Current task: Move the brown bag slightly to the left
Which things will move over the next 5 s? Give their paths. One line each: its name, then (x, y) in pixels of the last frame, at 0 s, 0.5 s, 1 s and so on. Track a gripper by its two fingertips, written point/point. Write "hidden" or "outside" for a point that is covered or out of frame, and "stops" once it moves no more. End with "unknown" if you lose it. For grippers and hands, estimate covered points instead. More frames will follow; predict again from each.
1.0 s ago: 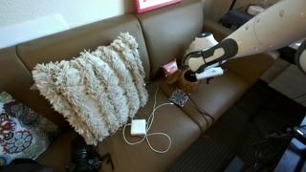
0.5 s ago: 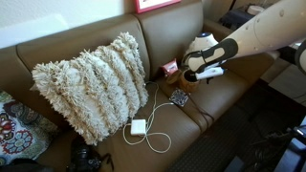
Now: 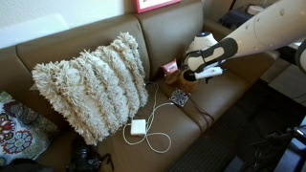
brown woven bag with lid and strap: (186, 81) (183, 81) (179, 81) (175, 79) (173, 80) (170, 80) stops
gripper: (206, 82)/(193, 85) (198, 84)/(190, 85) (193, 82)/(190, 83) (188, 81)/(185, 81) (183, 81)/(180, 81) (182, 77)/(175, 77) (191, 52)/(179, 51) (211, 25)/(198, 23) (248, 9)/(230, 10) (254, 31)/(236, 38) (251, 39)/(235, 46)

